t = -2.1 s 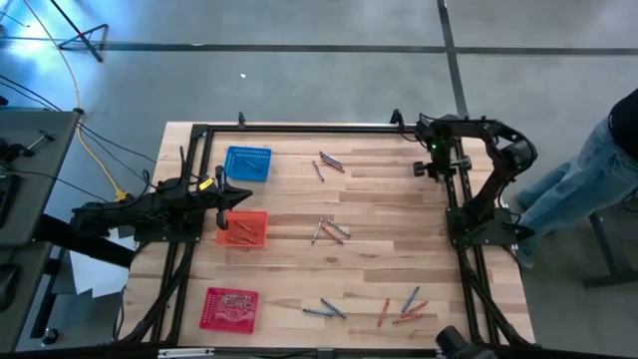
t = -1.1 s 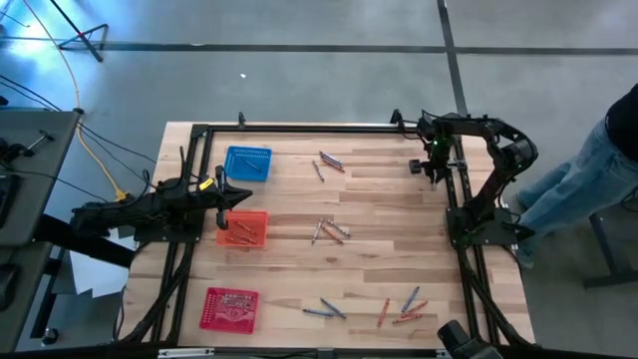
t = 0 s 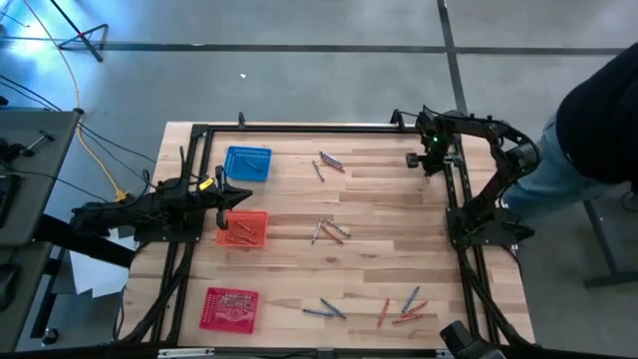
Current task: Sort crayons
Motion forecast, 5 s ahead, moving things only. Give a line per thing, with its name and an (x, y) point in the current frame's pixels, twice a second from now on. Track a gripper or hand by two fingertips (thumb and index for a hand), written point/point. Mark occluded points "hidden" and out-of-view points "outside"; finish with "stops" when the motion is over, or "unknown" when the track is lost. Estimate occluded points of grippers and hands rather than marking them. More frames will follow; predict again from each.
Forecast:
pale lilac crayon: (428, 173) (398, 159) (337, 169) (316, 218) (312, 217) (280, 253) (262, 268) (243, 283) (235, 296) (240, 303) (235, 310)
robot's right gripper: (428, 176)/(428, 176) (390, 154)/(390, 154) (336, 173)/(336, 173) (315, 223)/(315, 223) (313, 219)/(313, 219) (282, 260)/(282, 260) (250, 297)/(250, 297) (230, 298)/(230, 298) (237, 300)/(237, 300) (239, 302)/(239, 302) (240, 305)/(239, 299)

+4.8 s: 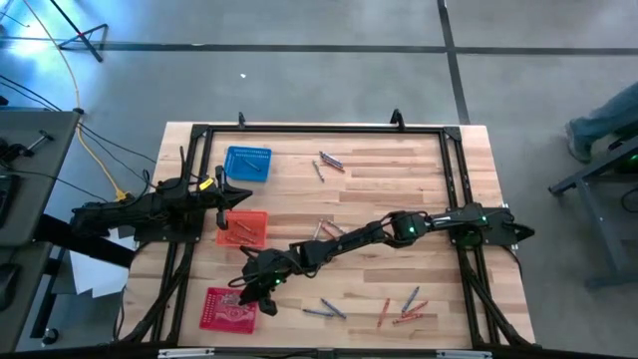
pale lilac crayon: (240, 303) (228, 319) stops
robot's left gripper: (252, 193)/(252, 193) (252, 193)/(252, 193) (252, 193)/(252, 193) (252, 193)/(252, 193) (252, 193)/(252, 193) (252, 193)/(252, 193) (252, 192)/(252, 192) (250, 184)/(250, 184) (247, 175)/(247, 176) (248, 188)/(248, 188) (274, 187)/(274, 187)
robot's right gripper: (240, 304)/(239, 301) (240, 303)/(239, 297) (259, 259)/(258, 252) (280, 247)/(281, 241) (284, 241)/(285, 235) (338, 208)/(342, 203) (345, 211)/(349, 206) (346, 211)/(349, 206) (346, 211)/(350, 206) (348, 212)/(351, 206) (352, 208)/(356, 203)

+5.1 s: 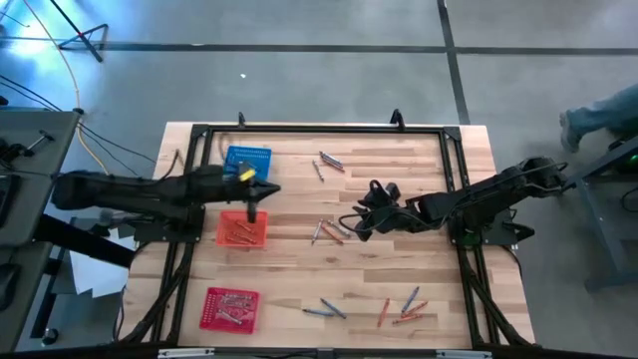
gloved left hand: outside outside outside outside outside outside (288, 357)/(280, 353) (291, 353)/(282, 347) (293, 349)/(284, 341) (296, 345)/(286, 335) (301, 345)/(292, 334)
robot's left gripper: (282, 188)/(282, 188) (302, 196)/(302, 196) (311, 176)/(311, 176) (309, 171)/(309, 171) (316, 167)/(314, 173) (316, 160)/(312, 169) (319, 158)/(316, 167) (319, 163)/(314, 170) stops
robot's right gripper: (353, 207)/(357, 202) (360, 208)/(364, 204) (361, 208)/(365, 204) (364, 209)/(368, 204) stops

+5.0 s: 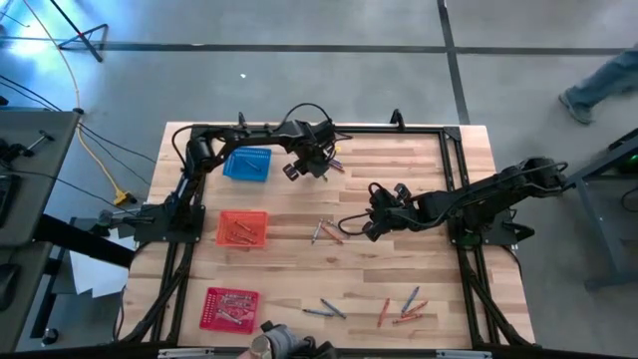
gloved left hand: (301, 345)/(292, 334) (303, 350)/(294, 342) (300, 342)/(291, 335) (291, 338)/(284, 331) (296, 330)/(289, 322) (304, 322)/(296, 311) (308, 317)/(300, 306) (306, 320)/(298, 310) (306, 318)/(299, 307) (302, 314)/(295, 304) (299, 311)/(292, 300)
robot's left gripper: (318, 165)/(311, 171) (329, 166)/(323, 174) (322, 166)/(318, 172) (320, 168)/(316, 173) (314, 166)/(310, 170) (315, 160)/(312, 162) (317, 155)/(314, 157) (318, 162)/(315, 164) (321, 161)/(318, 163) (319, 163)/(317, 165) (313, 159)/(310, 161)

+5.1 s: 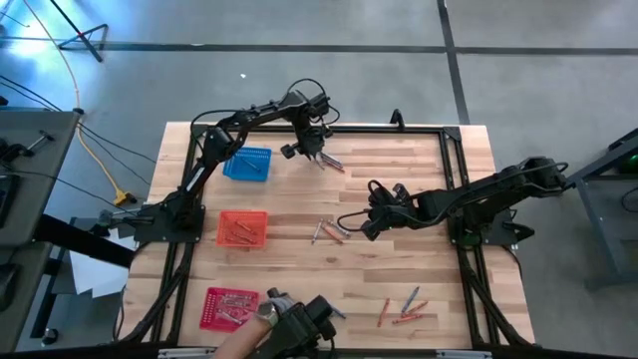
gloved left hand: (298, 310)/(291, 299) (304, 312)/(297, 300) (311, 312)/(304, 300) (313, 315)/(305, 303) (312, 318)/(305, 307) (309, 321)/(302, 310) (306, 315)/(300, 303) (308, 317)/(300, 308) (299, 326)/(292, 319) (289, 334)/(283, 327) (279, 343)/(273, 335)
robot's left gripper: (313, 159)/(310, 161) (313, 160)/(310, 161) (313, 157)/(310, 158) (317, 153)/(313, 154) (318, 161)/(315, 163) (319, 166)/(316, 167) (315, 164)/(313, 164) (323, 164)/(322, 165) (337, 161)/(336, 162) (328, 166)/(327, 167) (310, 173)/(310, 174)
robot's right gripper: (365, 210)/(369, 205) (364, 208)/(368, 203) (364, 208)/(368, 203) (364, 208)/(368, 203) (364, 208)/(368, 203) (364, 208)/(368, 204) (364, 208)/(368, 203) (364, 202)/(368, 198) (364, 205)/(368, 201) (362, 201)/(366, 197) (344, 192)/(348, 189)

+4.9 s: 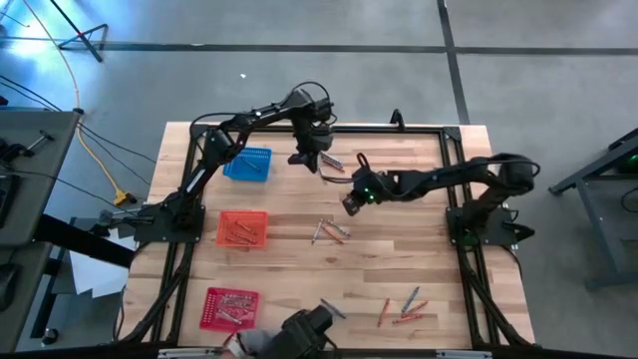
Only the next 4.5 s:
pale lilac crayon: (321, 173) (321, 173) (321, 173) (321, 173) (321, 173) (321, 173) (321, 173) (324, 173) hidden (316, 198)
gloved left hand: (281, 341)/(275, 333) (270, 349)/(264, 342) outside outside outside outside outside outside outside outside
robot's left gripper: (313, 172)/(312, 173) (306, 169)/(305, 170) (288, 180)/(287, 181) (280, 172)/(280, 174) (289, 183)/(289, 184) (289, 183)/(289, 185) (290, 191)/(290, 193) (290, 193)/(290, 195) (281, 182)/(282, 184) (291, 193)/(292, 195)
robot's right gripper: (348, 195)/(352, 192) (337, 192)/(340, 188) (337, 187)/(341, 183) (324, 174)/(328, 171) (319, 173)/(323, 170) (317, 173)/(321, 170) (320, 175)/(324, 172) (323, 175)/(324, 175) (336, 171)/(336, 170) (332, 191)/(332, 191)

